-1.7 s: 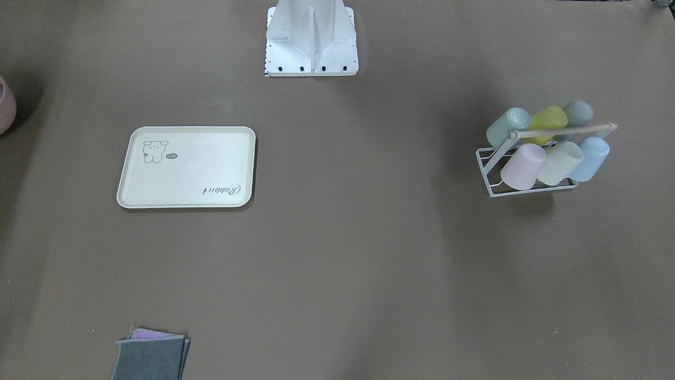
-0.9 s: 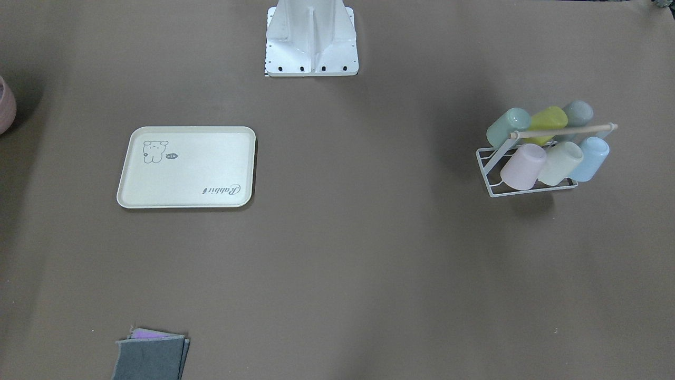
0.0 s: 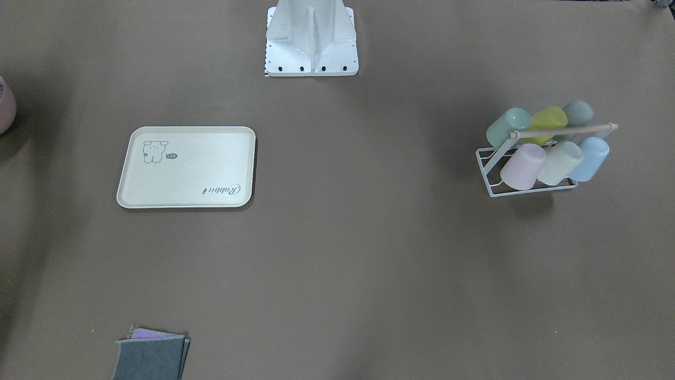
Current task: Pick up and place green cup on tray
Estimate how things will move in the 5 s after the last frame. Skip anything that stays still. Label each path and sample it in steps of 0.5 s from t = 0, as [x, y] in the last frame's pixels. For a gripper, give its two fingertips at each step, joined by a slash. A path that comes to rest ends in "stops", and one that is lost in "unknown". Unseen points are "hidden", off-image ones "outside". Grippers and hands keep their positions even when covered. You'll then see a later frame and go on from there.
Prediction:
robot's left gripper: outside outside outside outside/[670, 112] [673, 107]/[633, 112] [607, 100]/[572, 106] [538, 84]/[505, 92] [493, 67]/[460, 75] [455, 59]/[423, 66] [455, 37]/[420, 47] [455, 33]/[421, 45]
robot's right gripper: outside [42, 167]/[1, 162] [86, 170]/[45, 167] [112, 178]/[73, 179] [132, 177]/[96, 176] [141, 175]/[111, 174] [139, 170]/[115, 169] [134, 167]/[113, 167] [132, 168]/[115, 167] [132, 168]/[116, 168] [131, 169]/[121, 169]

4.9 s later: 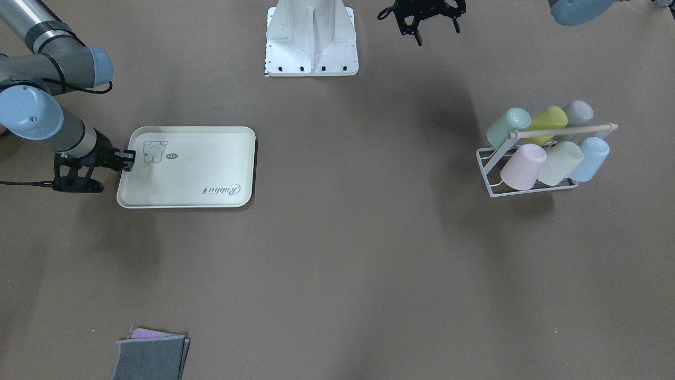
white rabbit tray: [188, 167] [186, 167] [185, 168] [187, 167] [190, 166] [188, 160] [220, 159] [259, 159] [298, 152] [326, 146] [336, 148]
robot's left gripper: [456, 31]/[422, 43] [454, 41]/[421, 53] [462, 52]/[429, 62] [466, 63]/[435, 70] [469, 69]/[440, 72] [474, 79]/[449, 79] [477, 88]/[460, 83] [476, 98]/[472, 88] [465, 106]/[473, 91] [461, 110]/[477, 92] [465, 112]/[482, 92]
robot's right gripper: [132, 169]/[120, 169] [127, 169]/[125, 169] [128, 169]/[125, 169] [126, 165]/[124, 165] [125, 160]/[124, 160] [121, 152]/[119, 152] [139, 151]/[137, 152] [184, 157]/[183, 157] [234, 153]/[232, 153] [265, 145]/[263, 145] [285, 149]/[283, 150]

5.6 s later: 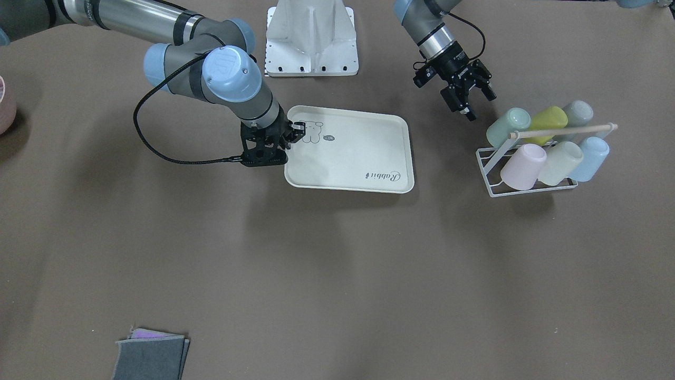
robot's left gripper: [475, 118]/[492, 99] [478, 126]/[496, 107] [484, 129]/[502, 110] [485, 132]/[504, 113] [488, 136]/[508, 118] [491, 140]/[511, 123] [490, 143]/[510, 125] [491, 143]/[512, 125] [494, 144]/[515, 126] [496, 147]/[516, 129] [497, 146]/[513, 132]
robot's right gripper: [290, 149]/[288, 149] [288, 150]/[285, 150] [283, 161]/[252, 162] [201, 178]/[161, 181] [117, 195]/[71, 205] [2, 212]/outside outside outside outside outside outside

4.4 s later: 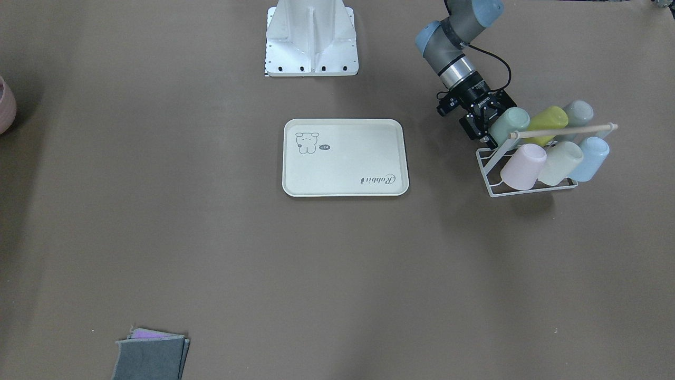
green cup: [508, 128] [509, 127] [509, 126] [515, 119] [520, 112] [526, 104] [531, 95] [515, 95] [490, 99] [469, 98] [451, 93]
robot's left gripper: [496, 147]/[516, 129] [497, 146]/[513, 132] [498, 144]/[513, 131] [501, 140]/[516, 127] [509, 132]/[524, 119] [513, 124]/[528, 112] [518, 115]/[532, 104] [508, 111]/[519, 103] [478, 113]/[481, 110] [454, 111]/[446, 112] [438, 106]/[421, 106]

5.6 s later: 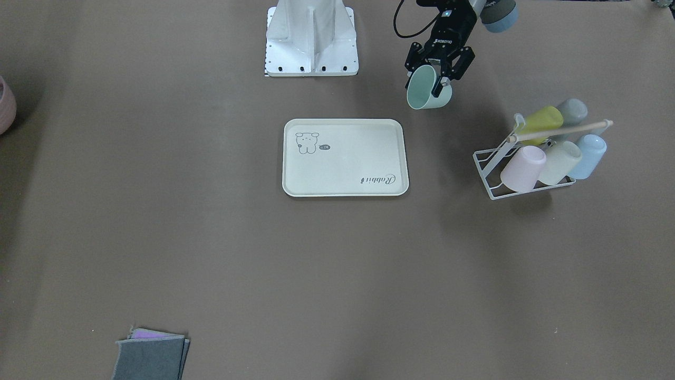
green cup: [428, 89] [404, 95] [381, 104] [365, 119] [348, 135] [345, 139] [343, 142] [342, 143] stops
robot's left gripper: [433, 96]/[410, 91] [409, 101]/[385, 92] [384, 116]/[361, 107] [368, 134]/[345, 125] [357, 146]/[334, 137] [355, 152]/[331, 143] [354, 152]/[329, 143] [356, 153]/[329, 143] [355, 153]/[328, 143] [351, 152]/[324, 138] [351, 153]/[325, 138]

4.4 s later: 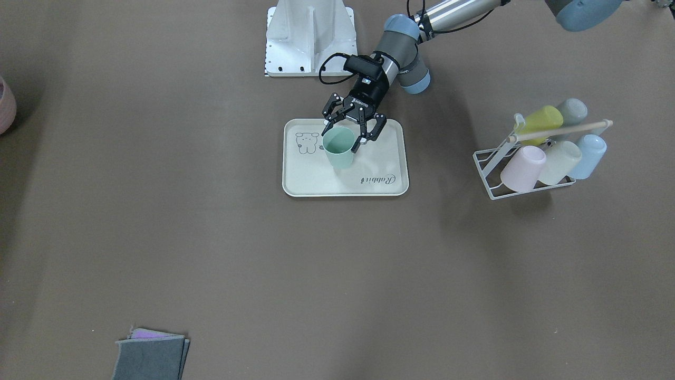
robot's left gripper: [351, 152]/[324, 139] [351, 153]/[325, 138] [354, 152]/[324, 135] [355, 149]/[322, 129] [369, 148]/[334, 127] [403, 177]/[365, 153] [461, 215]/[417, 192] [568, 236]/[517, 219] [673, 238]/[622, 229] outside outside

